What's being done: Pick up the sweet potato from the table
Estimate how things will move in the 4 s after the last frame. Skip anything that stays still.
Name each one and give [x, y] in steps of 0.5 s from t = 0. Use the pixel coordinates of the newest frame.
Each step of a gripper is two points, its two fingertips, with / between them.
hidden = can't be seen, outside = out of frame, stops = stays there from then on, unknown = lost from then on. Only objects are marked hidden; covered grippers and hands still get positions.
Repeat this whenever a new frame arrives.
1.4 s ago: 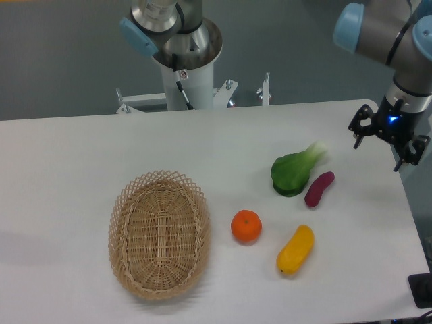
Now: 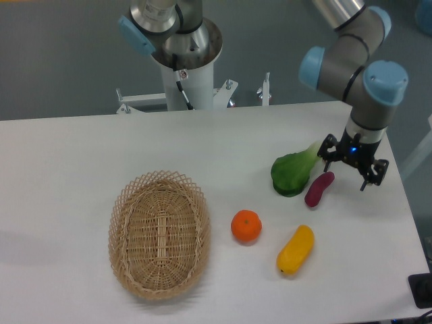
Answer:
purple sweet potato: [319, 188] [319, 188] [319, 188] [320, 189] [323, 189] [328, 190] [334, 195] [327, 206] [315, 221]
gripper: [361, 185]/[327, 168] [342, 200]/[310, 182] [332, 202]/[301, 184] [332, 204]/[302, 187] [328, 202]/[309, 191] [329, 201]/[315, 193] [342, 205]/[327, 197] [330, 218]/[313, 212] [316, 235]/[297, 229]

